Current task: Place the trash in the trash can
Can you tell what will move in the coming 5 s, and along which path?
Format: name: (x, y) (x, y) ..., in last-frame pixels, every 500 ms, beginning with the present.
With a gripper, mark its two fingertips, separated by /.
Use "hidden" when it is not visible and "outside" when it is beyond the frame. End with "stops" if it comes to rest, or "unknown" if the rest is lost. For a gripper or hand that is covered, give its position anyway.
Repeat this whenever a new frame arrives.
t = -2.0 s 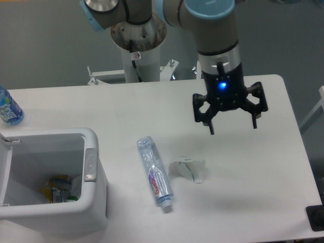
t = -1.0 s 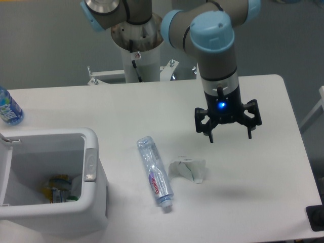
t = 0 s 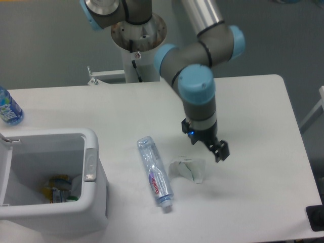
crumpled white wrapper: (188, 169) (194, 171) (199, 173) (205, 177) (162, 174) (113, 170) (72, 170) (64, 182) stops
gripper: (218, 159)/(196, 143) (200, 167)/(181, 149) (187, 162)/(187, 162) (193, 168)/(193, 168) (194, 178)/(194, 178) (135, 153)/(135, 153) (49, 152)/(46, 151) (72, 145)/(24, 137) (160, 147)/(120, 151) (204, 179)/(170, 189) (201, 197)/(172, 206)

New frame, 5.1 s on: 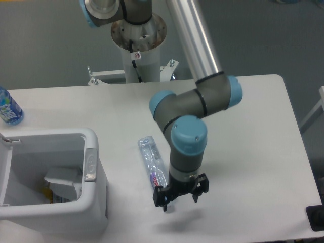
clear plastic bottle with red label: (155, 173) (155, 173) (155, 173) (157, 173) (165, 169) (182, 161) (192, 158) (150, 151) (109, 160) (75, 174) (60, 178)
gripper: (195, 199)/(166, 207) (185, 202)/(157, 210) (179, 204)/(161, 209) (175, 204)/(164, 207) (178, 204)/(168, 206) (204, 193)/(193, 195) (233, 187)/(220, 190) (184, 177)/(169, 178) (115, 175)/(97, 175) (71, 199)/(50, 197) (76, 202)/(20, 193)

